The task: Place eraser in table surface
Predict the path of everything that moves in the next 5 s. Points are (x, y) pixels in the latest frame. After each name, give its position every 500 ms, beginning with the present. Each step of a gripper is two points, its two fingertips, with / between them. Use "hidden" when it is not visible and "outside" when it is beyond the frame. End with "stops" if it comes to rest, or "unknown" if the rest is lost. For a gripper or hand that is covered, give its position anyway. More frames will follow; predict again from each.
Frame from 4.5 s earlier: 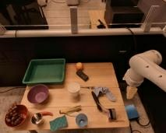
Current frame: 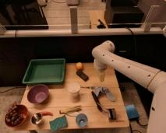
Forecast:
robot's right gripper: (101, 80)/(94, 66) (100, 79)/(91, 67) (99, 79)/(85, 70) (94, 79)/(79, 75) (89, 77)/(74, 76) (88, 75)/(73, 75) (87, 74)/(73, 76) (85, 73)/(72, 75) (85, 73)/(72, 74) (82, 72)/(77, 72) (83, 69)/(82, 69)

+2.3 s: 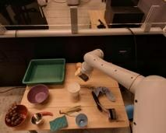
robot's right gripper: (88, 76)/(74, 75) (87, 75)/(73, 76) (86, 73)/(72, 75) (85, 73)/(72, 75) (83, 72)/(75, 73) (82, 71)/(81, 71) (86, 69)/(82, 69) (87, 74)/(79, 73) (84, 75)/(83, 75) (83, 76)/(82, 76) (83, 77)/(82, 77)

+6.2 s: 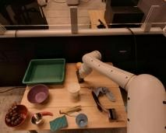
black eraser: (80, 76) (80, 76) (80, 76) (80, 76) (79, 76) (80, 75) (81, 72) (81, 71) (82, 72) (81, 76) (82, 78)
robot's right gripper: (87, 77)/(74, 76) (86, 76)/(72, 76) (85, 77)/(71, 77) (83, 78)/(71, 79) (79, 77)/(76, 78) (78, 77)/(77, 78) (80, 73)/(78, 73) (82, 72)/(79, 72) (83, 74)/(78, 74) (86, 77)/(74, 78) (87, 77)/(74, 78)

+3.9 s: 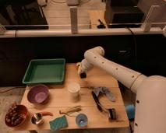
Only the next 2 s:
black eraser: (82, 72) (81, 75) (82, 77) stops
robot's right gripper: (82, 73)/(78, 73) (86, 77)/(75, 78) (87, 77)/(74, 78) stops

